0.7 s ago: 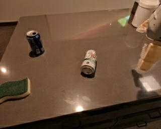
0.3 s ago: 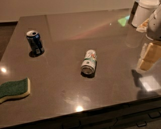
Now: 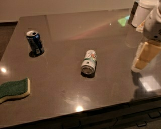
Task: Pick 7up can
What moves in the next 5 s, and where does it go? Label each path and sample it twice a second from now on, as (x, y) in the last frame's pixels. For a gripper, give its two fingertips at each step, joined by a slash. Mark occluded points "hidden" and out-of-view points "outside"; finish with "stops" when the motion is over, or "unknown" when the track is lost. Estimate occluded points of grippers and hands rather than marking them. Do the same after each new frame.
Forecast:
robot gripper: (135, 71)/(136, 30) (113, 66)/(118, 27) (97, 60)/(114, 31) (86, 57)/(115, 37) (81, 56)/(114, 41) (76, 56)/(112, 46) (73, 58)/(110, 51) (72, 61)/(107, 56) (73, 63)/(104, 59) (81, 64)/(97, 61) (80, 61)/(95, 58)

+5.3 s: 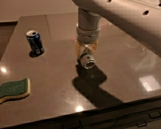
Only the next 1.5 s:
white 7up can: (87, 56) (83, 51) (80, 48) (77, 42)
robot gripper: (79, 58)/(93, 54) (76, 54)/(90, 49) (73, 50)/(87, 45) (70, 45)/(83, 39)

